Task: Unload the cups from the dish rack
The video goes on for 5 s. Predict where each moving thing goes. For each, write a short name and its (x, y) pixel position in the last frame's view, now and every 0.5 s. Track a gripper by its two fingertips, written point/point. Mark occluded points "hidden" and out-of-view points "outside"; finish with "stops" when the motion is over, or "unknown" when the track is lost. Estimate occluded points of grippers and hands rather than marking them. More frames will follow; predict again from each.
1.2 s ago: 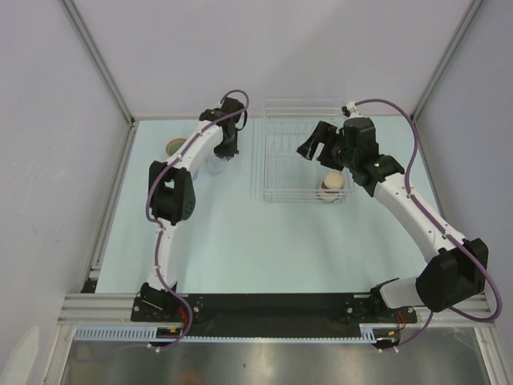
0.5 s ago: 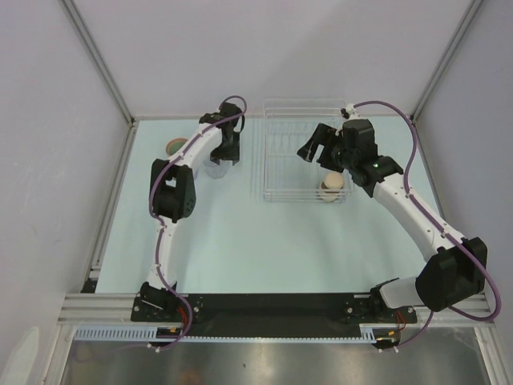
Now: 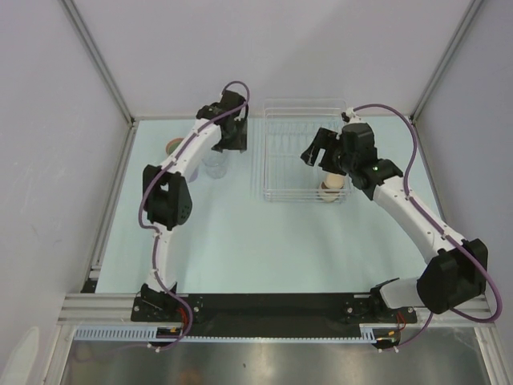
cream cup with brown band: (332, 186) (332, 186) (331, 185) (328, 183) (323, 171) (310, 153) (296, 145) (282, 147) (270, 154) (269, 146) (252, 126)
robot's left gripper: (224, 151)/(242, 151) (251, 145)/(270, 145) (265, 170)/(283, 174) (265, 170)/(283, 174) (264, 172)/(282, 176) (241, 147)/(265, 147) (257, 149)/(265, 143) (261, 146)/(265, 141) (265, 146)/(265, 145) (265, 146)/(265, 146) (252, 114)/(252, 114)
robot's right gripper: (303, 156)/(325, 162) (316, 170)/(339, 175) (322, 178)/(346, 183) (321, 177)/(339, 181) (321, 175)/(340, 179) (319, 132)/(333, 140) (301, 143)/(304, 153) (290, 143)/(287, 151) (280, 148)/(277, 155) (280, 146)/(278, 155) (306, 126)/(314, 140)

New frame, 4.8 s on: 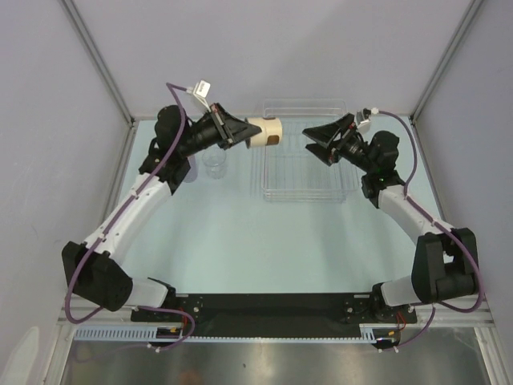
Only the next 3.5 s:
cream cup with brown band: (264, 132) (227, 121) (207, 146) (210, 150) (214, 157) (214, 160) hidden hidden
robot's left gripper: (260, 129)/(260, 129) (229, 128)/(229, 128) (214, 137)/(214, 137) (218, 145)/(218, 145) (223, 150)/(223, 150) (215, 150)/(233, 151) (220, 127)/(251, 128) (207, 185)/(237, 190)
robot's right gripper: (303, 131)/(306, 145) (306, 138)/(319, 152) (304, 144)/(318, 158) (302, 149)/(317, 162) (302, 152)/(317, 165) (302, 153)/(317, 166) (306, 153)/(324, 166) (309, 177)/(336, 182)

